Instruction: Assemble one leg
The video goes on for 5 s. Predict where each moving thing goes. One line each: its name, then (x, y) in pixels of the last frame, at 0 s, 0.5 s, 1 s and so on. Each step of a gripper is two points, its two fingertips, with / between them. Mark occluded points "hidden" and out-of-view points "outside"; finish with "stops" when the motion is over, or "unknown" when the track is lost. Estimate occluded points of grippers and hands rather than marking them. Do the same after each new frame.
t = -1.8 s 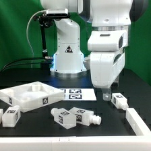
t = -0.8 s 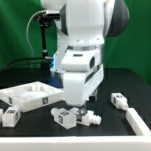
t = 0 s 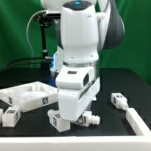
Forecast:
white table leg with tags: (83, 117) (92, 106) (94, 103) (96, 100) (98, 98) stops
gripper: (81, 123)/(86, 116) (92, 112)/(95, 107) (95, 98)/(99, 94) (92, 97)/(97, 95) (98, 101)/(103, 98) (90, 101)/(101, 95) (80, 96)/(93, 88) (74, 100)/(87, 92) (56, 103)/(71, 94) (52, 114)/(66, 103) (50, 124)/(65, 112)

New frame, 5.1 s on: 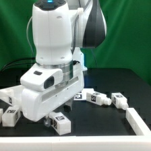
white table leg with tags: (60, 123) (72, 122) (76, 104) (79, 98) (76, 95) (76, 93) (79, 94) (80, 95) stops
gripper: (50, 124)/(65, 113) (54, 121)/(61, 116) (59, 101)/(64, 98) (65, 91)/(70, 89) (64, 84)/(70, 83) (65, 85)/(70, 84) (70, 89)/(75, 88) (69, 92)/(78, 90) (59, 79)/(75, 75) (50, 78)/(67, 73) (37, 84)/(52, 79)

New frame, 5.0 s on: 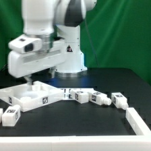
white square tabletop: (31, 96) (31, 96) (31, 96) (31, 96) (31, 96) (31, 95) (29, 95) (52, 88) (64, 92) (73, 98) (79, 102)
gripper: (37, 84)/(52, 79) (17, 88)/(33, 82) (5, 94)/(21, 88) outside/(13, 92) outside/(16, 97) (4, 102)/(11, 99) (7, 100)/(8, 100) (18, 84)/(20, 84) (29, 85)/(31, 85) (41, 91)/(43, 91) (49, 99)/(51, 99)

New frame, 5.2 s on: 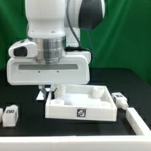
white square tabletop: (81, 103) (96, 121) (104, 125) stops
gripper: (49, 99)/(51, 99) (61, 116)/(63, 116) (69, 123)/(71, 123) (66, 125)/(75, 125) (50, 114)/(75, 114) (35, 106)/(62, 105) (21, 109)/(47, 107) (12, 111)/(38, 109) outside/(26, 114) outside/(26, 116) (3, 120)/(29, 118)

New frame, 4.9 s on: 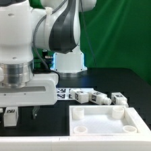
white table leg with tags: (11, 116) (11, 116) (15, 115) (24, 110) (31, 107) (33, 107) (36, 108) stops
gripper: (3, 120)/(29, 118) (4, 120)/(29, 118) (9, 120)/(23, 119) (16, 116)/(27, 115) (26, 112)/(37, 112) (29, 112)/(39, 113) (29, 113)/(40, 114) (24, 106)/(47, 106) (26, 106)/(50, 106) (28, 108)/(51, 107) (26, 110)/(49, 110)

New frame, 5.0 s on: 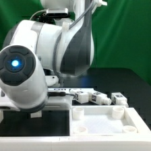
white table leg with tags: (36, 108) (36, 108) (39, 104) (46, 87) (70, 78) (80, 80) (103, 91) (114, 93) (116, 94) (130, 96) (138, 101)
gripper: (26, 110)/(49, 110) (27, 110)/(45, 110) (33, 108)/(42, 108) (41, 87)/(52, 87) (58, 83)/(69, 84) (73, 78)/(86, 79) (96, 88)/(109, 88) (109, 88)/(122, 87) (110, 89)/(123, 89) (124, 91)/(137, 91) (131, 101)/(144, 100)

